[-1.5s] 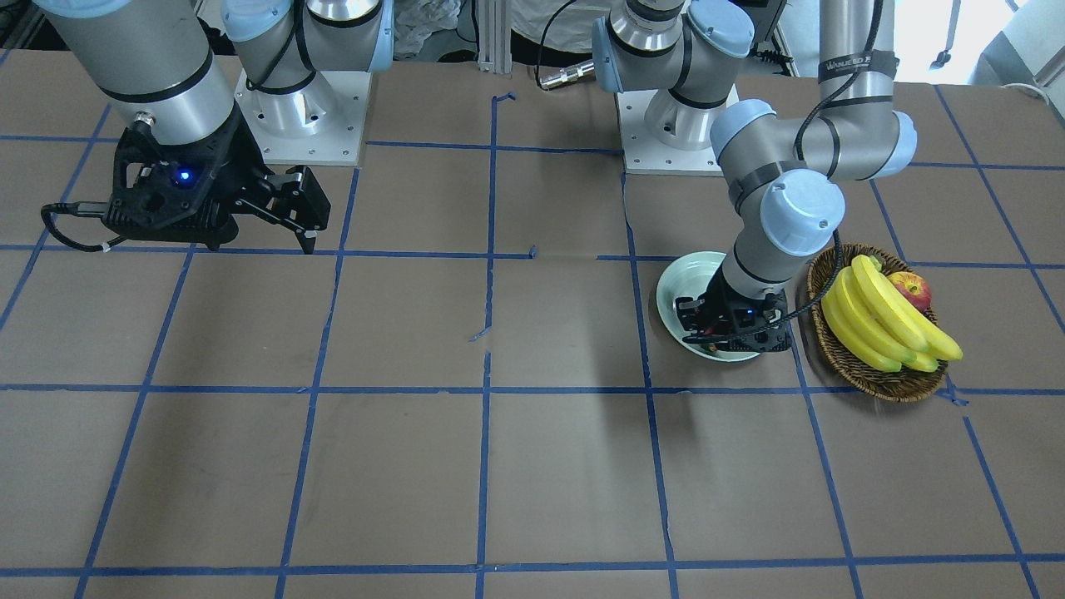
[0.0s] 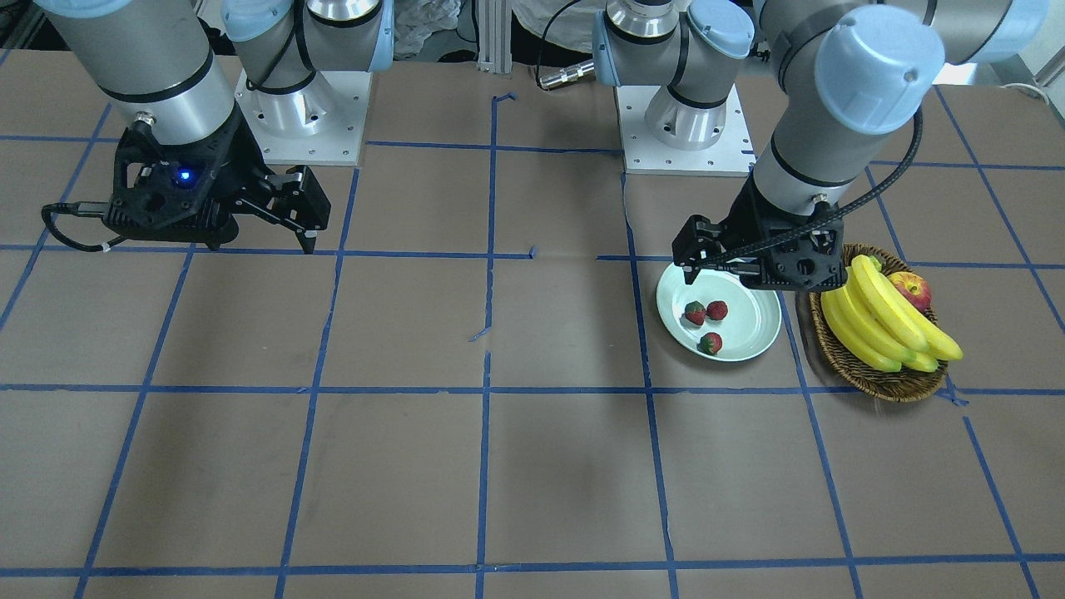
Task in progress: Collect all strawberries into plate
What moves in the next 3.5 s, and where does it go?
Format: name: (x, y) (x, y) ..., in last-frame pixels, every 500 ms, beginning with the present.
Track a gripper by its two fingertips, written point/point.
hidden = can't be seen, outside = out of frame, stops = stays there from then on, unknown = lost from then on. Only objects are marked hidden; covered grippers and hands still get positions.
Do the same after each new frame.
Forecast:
robot's left gripper: (762, 283)/(690, 282) (786, 271)/(706, 270) (805, 273)/(720, 272) (797, 273)/(712, 271) (793, 275)/(709, 272) (781, 274)/(697, 266) (774, 274)/(691, 265) (772, 270)/(689, 263)
robot's right gripper: (308, 246)/(222, 243) (306, 242)/(219, 239) (304, 234)/(215, 231) (298, 241)/(207, 235) (292, 250)/(200, 241) (319, 247)/(226, 245) (327, 248)/(235, 251) (334, 248)/(244, 252)

